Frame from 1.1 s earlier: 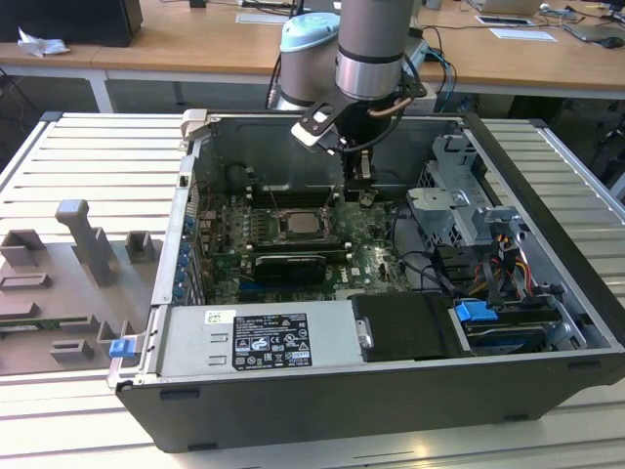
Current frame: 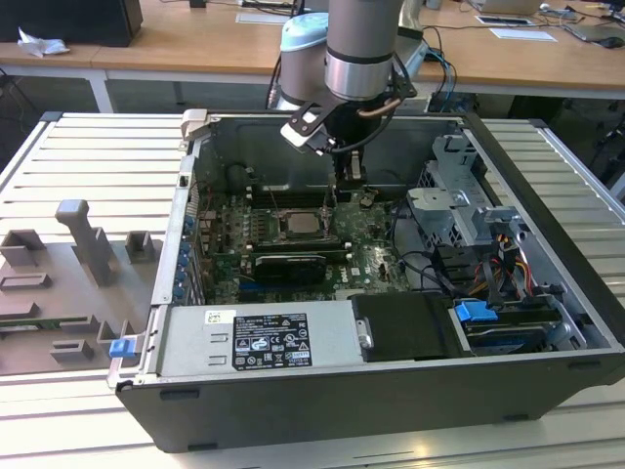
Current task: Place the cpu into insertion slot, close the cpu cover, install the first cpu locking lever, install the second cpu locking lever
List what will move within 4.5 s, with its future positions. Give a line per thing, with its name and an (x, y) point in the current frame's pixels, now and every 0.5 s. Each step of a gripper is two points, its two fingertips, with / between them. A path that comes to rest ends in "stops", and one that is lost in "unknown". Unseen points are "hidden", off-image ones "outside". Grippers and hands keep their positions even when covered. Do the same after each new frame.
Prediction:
metal CPU socket cover: (325, 209) (320, 212) (315, 216) (311, 219) (306, 222) stops
gripper: (342, 202)/(342, 201) (333, 202)/(333, 202) (328, 204)/(328, 204) (326, 206)/(326, 205) (324, 209)/(324, 208) (321, 213)/(321, 213) (316, 214)/(316, 214) (313, 214)/(313, 214) (310, 214)/(310, 214) (308, 214)/(308, 214)

